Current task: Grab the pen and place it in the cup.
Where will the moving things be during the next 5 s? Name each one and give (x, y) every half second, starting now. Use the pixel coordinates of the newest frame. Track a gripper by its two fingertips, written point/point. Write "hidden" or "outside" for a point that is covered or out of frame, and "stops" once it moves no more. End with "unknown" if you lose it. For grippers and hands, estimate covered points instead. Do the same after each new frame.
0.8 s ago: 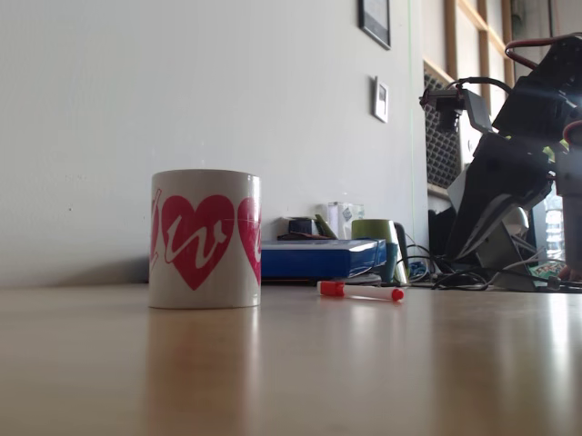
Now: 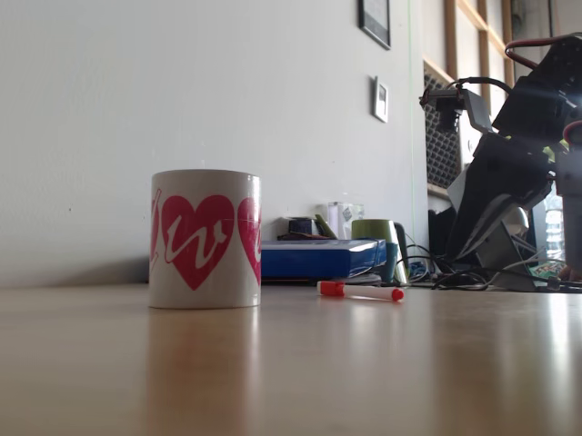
gripper: (450, 253)/(450, 253) (450, 253)/(450, 253) (450, 253)/(450, 253) (451, 253)/(451, 253) (435, 237)/(435, 237) (370, 225)/(376, 225) (359, 270)/(366, 270) (368, 282)/(381, 282) (362, 293)/(376, 292) (366, 299)/(381, 298) (356, 302)/(370, 301)

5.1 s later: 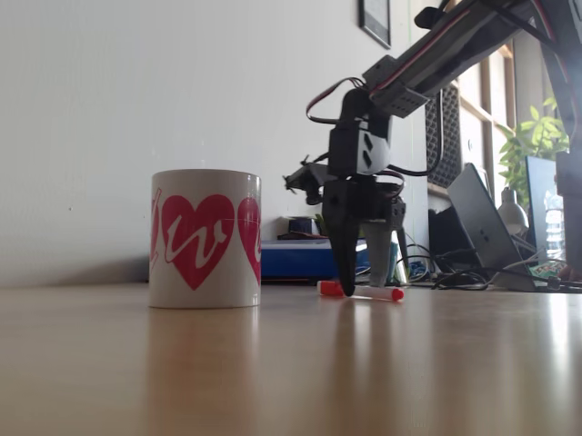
red and white pen: (359, 291) (359, 291) (356, 291) (353, 291) (345, 275) (317, 197) (289, 118) (260, 60) (227, 81) (203, 104) (196, 128)
gripper: (353, 304)/(367, 303) (354, 307)/(367, 306) (360, 307)/(373, 305) (362, 306)/(365, 305) (357, 287)/(360, 287) (328, 184)/(330, 184) (301, 104)/(303, 105) (247, 79)/(249, 80) (216, 97)/(218, 98) (201, 128)/(203, 129) (195, 155)/(197, 155)

